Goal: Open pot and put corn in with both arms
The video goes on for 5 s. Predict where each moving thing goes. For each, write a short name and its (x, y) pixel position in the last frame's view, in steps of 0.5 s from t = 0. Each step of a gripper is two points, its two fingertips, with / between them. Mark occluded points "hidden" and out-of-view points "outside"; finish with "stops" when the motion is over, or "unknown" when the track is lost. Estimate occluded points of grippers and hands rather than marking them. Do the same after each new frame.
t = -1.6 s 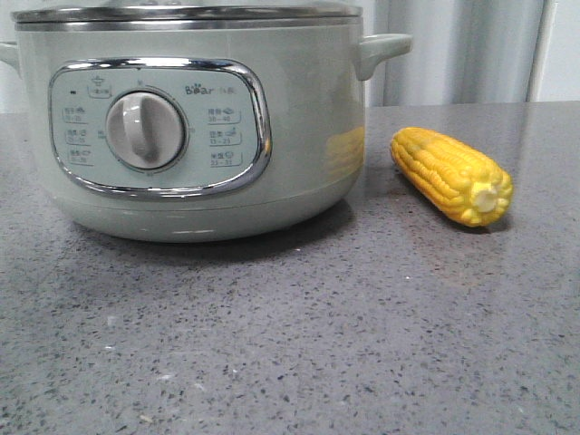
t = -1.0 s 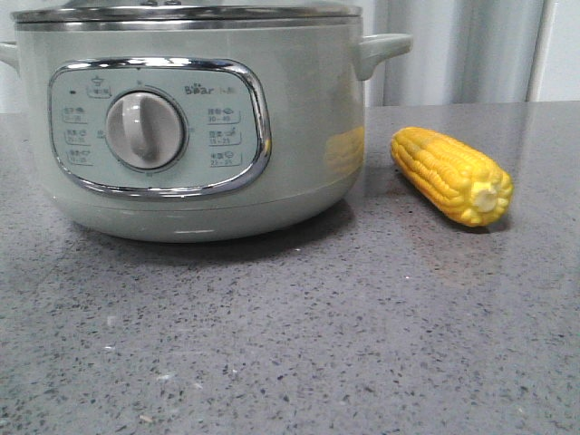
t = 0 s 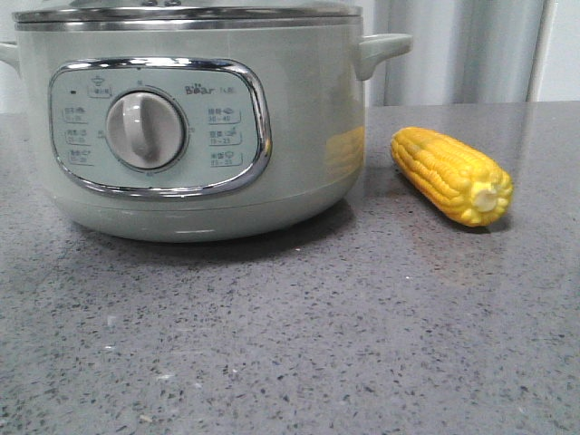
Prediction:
glass pot lid: (187, 10) hidden hidden hidden (3, 165) (10, 180) (16, 195) (16, 200) stops

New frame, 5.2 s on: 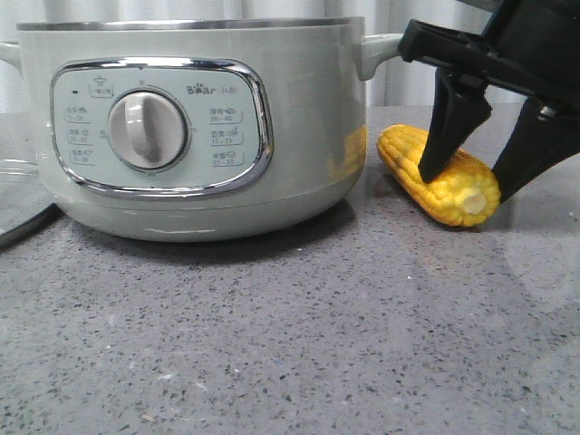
right gripper: (426, 179)/(498, 198) (442, 182)/(496, 187) outside outside outside outside outside outside outside outside outside

